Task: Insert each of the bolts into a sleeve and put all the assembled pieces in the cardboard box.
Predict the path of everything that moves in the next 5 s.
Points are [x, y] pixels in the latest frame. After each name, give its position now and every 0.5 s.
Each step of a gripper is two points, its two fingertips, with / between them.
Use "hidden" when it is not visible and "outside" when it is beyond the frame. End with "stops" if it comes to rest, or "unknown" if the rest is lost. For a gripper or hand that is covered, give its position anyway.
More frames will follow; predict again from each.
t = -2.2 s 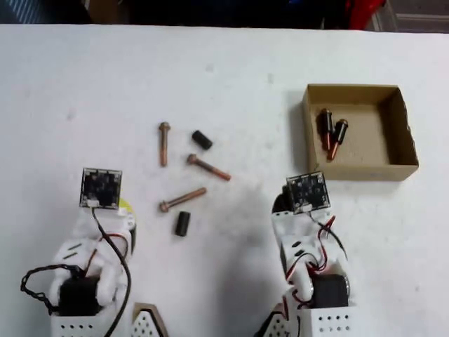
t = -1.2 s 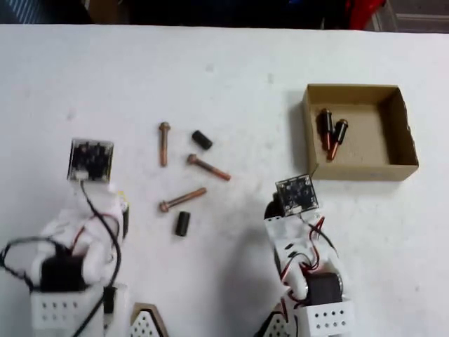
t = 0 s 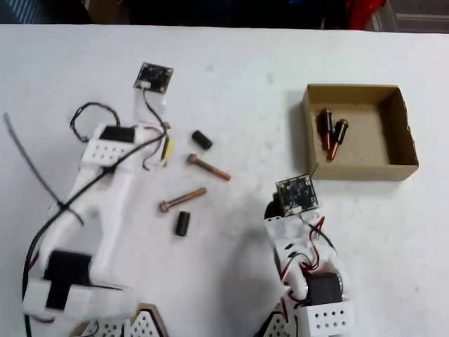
copper bolt: [164, 144] [164, 144] [164, 143] [160, 142] [154, 147] [148, 144] [140, 146] [152, 146] [176, 140] [192, 126] [197, 129]
black sleeve: [279, 200] [279, 200] [279, 200] [279, 200] [279, 200] [269, 202] [247, 199] [227, 192] [210, 187] [210, 187] [220, 180]
left gripper: [152, 136]/[168, 138] [156, 133]/[172, 136] [159, 131]/[173, 134] [158, 130]/[169, 133] [154, 133]/[164, 135] [149, 129]/[158, 131] [141, 128]/[150, 131] [152, 131]/[162, 135] [175, 133]/[187, 137] [187, 120]/[201, 122] [190, 123]/[206, 126]
right gripper: [273, 201]/[286, 197] [273, 201]/[286, 197] [273, 201]/[286, 197] [273, 201]/[286, 197] [273, 201]/[286, 197] [262, 204]/[275, 199] [240, 200]/[253, 194] [218, 193]/[233, 186] [200, 187]/[216, 178] [200, 187]/[216, 178] [210, 179]/[227, 173]

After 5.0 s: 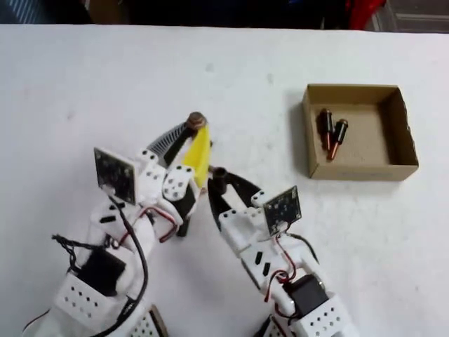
copper bolt: [197, 129] [200, 138] [202, 144] [202, 145] [202, 145] [203, 148] [206, 154] [211, 163] [217, 171] [226, 177] [227, 179]
left gripper: [190, 123]/[206, 126] [194, 133]/[210, 136] [195, 140]/[212, 142] [195, 141]/[212, 143] [195, 141]/[212, 143] [195, 143]/[212, 145] [198, 148]/[214, 151] [201, 155]/[218, 157] [206, 161]/[223, 164] [202, 156]/[233, 166] [169, 148]/[174, 150]
right gripper: [210, 179]/[227, 173] [210, 180]/[226, 172] [210, 180]/[225, 172] [210, 180]/[224, 171] [210, 180]/[224, 171] [209, 182]/[222, 173] [209, 183]/[222, 173] [210, 181]/[224, 172] [212, 176]/[228, 168] [217, 175]/[235, 166] [217, 176]/[234, 168]

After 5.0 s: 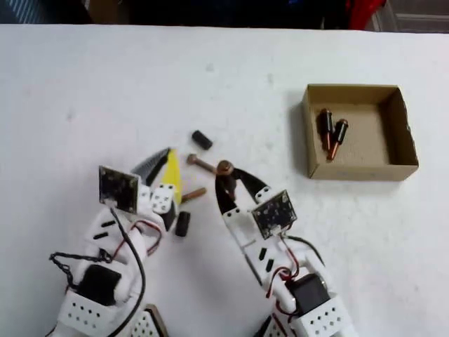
copper bolt: [227, 179] [258, 179] [292, 174] hidden hidden hidden hidden hidden hidden hidden [384, 150]
black sleeve: [228, 181] [258, 181] [292, 176] hidden hidden hidden hidden hidden hidden hidden [385, 148]
copper bolt with black sleeve: [327, 129] [327, 129] [327, 129] [327, 129] [327, 129] [327, 129] [324, 129] [321, 129] [317, 130] stops
left gripper: [169, 148]/[174, 150] [142, 171]/[147, 172] [125, 190]/[131, 192] [129, 204]/[134, 205] [133, 212]/[139, 213] [133, 213]/[139, 214] [133, 213]/[139, 214] [133, 213]/[139, 214] [133, 213]/[139, 214] [127, 215]/[132, 216] [118, 217]/[124, 218]
right gripper: [217, 176]/[234, 168] [249, 178]/[265, 173] [283, 173]/[300, 170] [321, 146]/[337, 145] [356, 123]/[369, 124] [373, 136]/[385, 138] [370, 137]/[388, 139] [362, 132]/[385, 134] [334, 110]/[358, 107] [285, 139]/[310, 128] [241, 180]/[265, 166]

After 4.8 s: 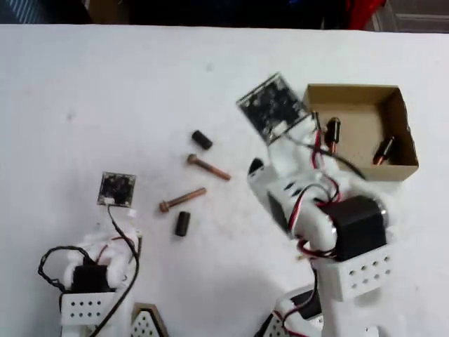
black sleeve: [182, 223] [182, 223] [182, 223] [182, 223] [182, 223] hidden hidden [226, 205] [255, 202] hidden hidden
left gripper: [122, 216]/[128, 217] [113, 219]/[119, 219] [107, 220]/[113, 220] stops
right gripper: [255, 161]/[281, 147] [224, 198]/[246, 185] [196, 212]/[217, 200] [184, 218]/[205, 209] [178, 220]/[197, 215] [179, 222]/[195, 218] [195, 215]/[208, 212] [219, 205]/[232, 200] [248, 201]/[261, 196] stops

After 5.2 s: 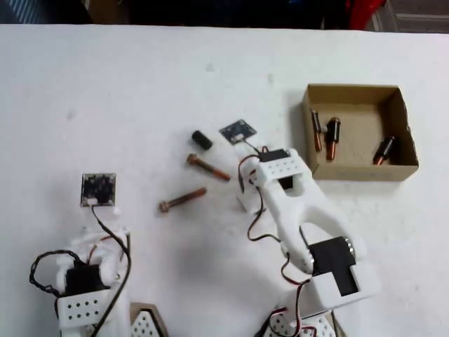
black sleeve: hidden hidden hidden [276, 185] [282, 181] [280, 187] [279, 193] stops
left gripper: [107, 220]/[112, 220] [108, 220]/[114, 220] [112, 219]/[118, 220] [115, 219]/[121, 220] [115, 218]/[121, 219] [113, 214]/[119, 215] [110, 207]/[115, 208] [114, 194]/[119, 196] [142, 189]/[149, 194] [156, 194]/[165, 203] [161, 196]/[170, 208]
right gripper: [250, 201]/[262, 196] [257, 182]/[269, 176] [263, 185]/[276, 180] [270, 187]/[283, 182] [274, 183]/[290, 178] [273, 188]/[287, 184] [272, 194]/[285, 190] stops

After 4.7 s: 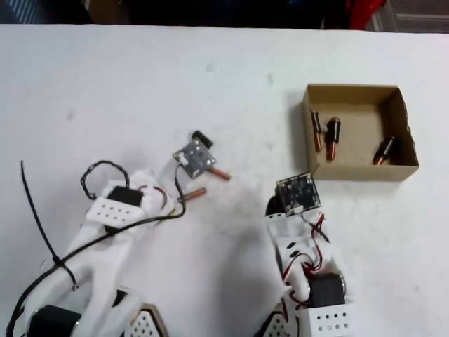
copper bolt: [182, 199] [182, 199] [182, 199] [182, 198] [181, 197] [180, 195] [176, 191] [169, 191] [169, 192] [168, 196] [168, 197]
left gripper: [160, 196]/[169, 207] [162, 196]/[171, 208] [164, 197]/[172, 210] [165, 197]/[172, 209] [165, 197]/[171, 208] [165, 197]/[170, 206] [160, 191]/[164, 201] [154, 187]/[155, 198] [153, 188]/[153, 201] [152, 191]/[150, 208] [144, 185]/[147, 204]

